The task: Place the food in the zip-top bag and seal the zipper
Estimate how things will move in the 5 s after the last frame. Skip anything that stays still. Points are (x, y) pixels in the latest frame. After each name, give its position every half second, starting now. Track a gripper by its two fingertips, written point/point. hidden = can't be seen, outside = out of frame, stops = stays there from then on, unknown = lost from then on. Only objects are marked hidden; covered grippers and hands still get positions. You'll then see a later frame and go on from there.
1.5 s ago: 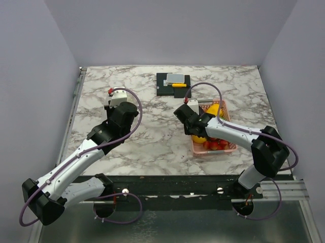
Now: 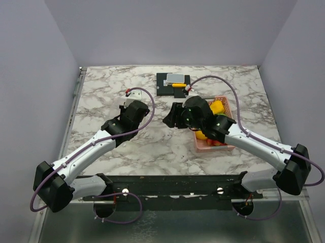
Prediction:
clear zip-top bag: (133, 120) (134, 121) (135, 121) (135, 121) (136, 122) (136, 123) (137, 123) (141, 123) (149, 123) (157, 124) (161, 124)
robot's left gripper: (127, 115)/(127, 115) (129, 115)/(129, 115) (130, 116)/(130, 116) (132, 116)/(132, 116) (132, 116)/(132, 116) (132, 116)/(133, 116) (132, 116)/(132, 116) (135, 116)/(135, 116) (144, 113)/(144, 113) (149, 112)/(149, 112) (148, 118)/(148, 118)
robot's right gripper: (164, 120)/(172, 120) (148, 129)/(158, 129) (141, 126)/(149, 128) (141, 126)/(145, 127) (143, 126)/(143, 126) (144, 124)/(144, 124) (146, 125)/(146, 125) (158, 130)/(158, 130) (176, 133)/(176, 133) (178, 135)/(178, 135) (176, 130)/(177, 130)

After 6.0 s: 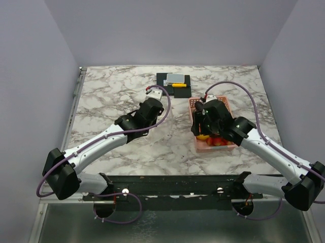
green grape bunch: hidden hidden (210, 122) (210, 123) (211, 120) (211, 116) (212, 111) (201, 113) (185, 119) (171, 125) (164, 127)
red lychee bunch: (217, 139) (218, 138) (219, 138) (220, 136) (220, 135) (219, 134) stops
robot's right gripper: (192, 129)/(203, 127) (204, 127)/(216, 126) (210, 122)/(225, 123) (211, 122)/(220, 124) (216, 120)/(216, 120) (222, 114)/(223, 115) (218, 108)/(219, 108) (204, 109)/(204, 109) (186, 115)/(187, 115) (171, 124)/(171, 123) (164, 125)/(164, 125)

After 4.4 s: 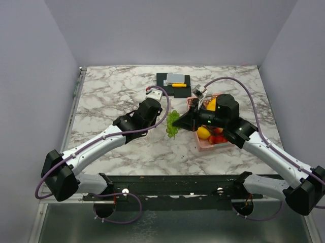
green grape bunch: (173, 124) (165, 127) (161, 127) (165, 122) (162, 123) (154, 125) hidden hidden hidden hidden hidden
robot's right gripper: (174, 123)/(174, 122) (165, 125)/(166, 125) (161, 126)/(162, 125) (167, 120)/(168, 120) (164, 119)/(165, 119) (151, 122)/(159, 119) (154, 123)/(164, 118) (167, 119)/(177, 116) (189, 122)/(201, 119) (201, 127)/(212, 125) (207, 130)/(216, 127)

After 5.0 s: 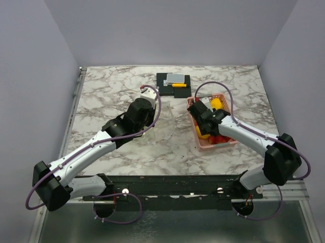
red lychee bunch: (219, 133) (219, 133) (218, 133) (217, 132) (217, 132) (216, 131) (214, 126) (213, 122) (204, 120) (187, 118) (170, 118)
robot's right gripper: (207, 130)/(216, 127) (209, 130)/(216, 126) (209, 128)/(215, 124) (208, 127)/(214, 123) (209, 126)/(212, 123) (210, 125)/(210, 125) (211, 118)/(211, 118) (215, 111)/(215, 111) (206, 109)/(206, 109) (188, 111)/(188, 111) (170, 111)/(170, 111)

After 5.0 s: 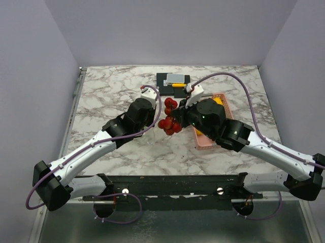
red lychee bunch: (170, 117) (163, 121) (162, 129) (159, 129) (157, 127) (155, 126) stops
robot's right gripper: (172, 111)/(172, 111) (162, 114)/(162, 114) (163, 124)/(163, 124) (157, 119)/(157, 119) (158, 116)/(158, 116) (158, 117)/(165, 116) (164, 122)/(174, 121) (169, 136)/(179, 135) (164, 139)/(174, 140) (168, 135)/(172, 136) (170, 134)/(170, 134)

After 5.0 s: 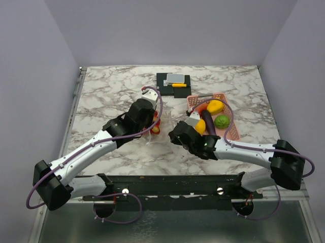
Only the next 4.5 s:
clear zip-top bag: (157, 126) (159, 125) (160, 124) (163, 121) (169, 121) (168, 123) (165, 126) (163, 128) stops
green grape bunch: hidden hidden hidden hidden (168, 138) (164, 138) (158, 139) (153, 140) stops
red lychee bunch: (153, 125) (154, 125) hidden (161, 125) (168, 127) (168, 128) (166, 129) (164, 130) stops
robot's left gripper: (149, 114)/(152, 115) (147, 115)/(156, 118) (152, 121)/(155, 122) (156, 116)/(156, 116) (153, 107)/(153, 107) (150, 126)/(150, 126) (154, 112)/(154, 112) (152, 121)/(152, 121) (155, 112)/(161, 114) (158, 111)/(158, 111)
robot's right gripper: (170, 133)/(170, 133) (169, 131)/(169, 131) (170, 129)/(170, 129) (173, 127)/(173, 127) (176, 111)/(176, 111) (181, 129)/(181, 129) (179, 116)/(179, 116) (177, 123)/(177, 123) (178, 121)/(178, 121) (180, 123)/(180, 123)

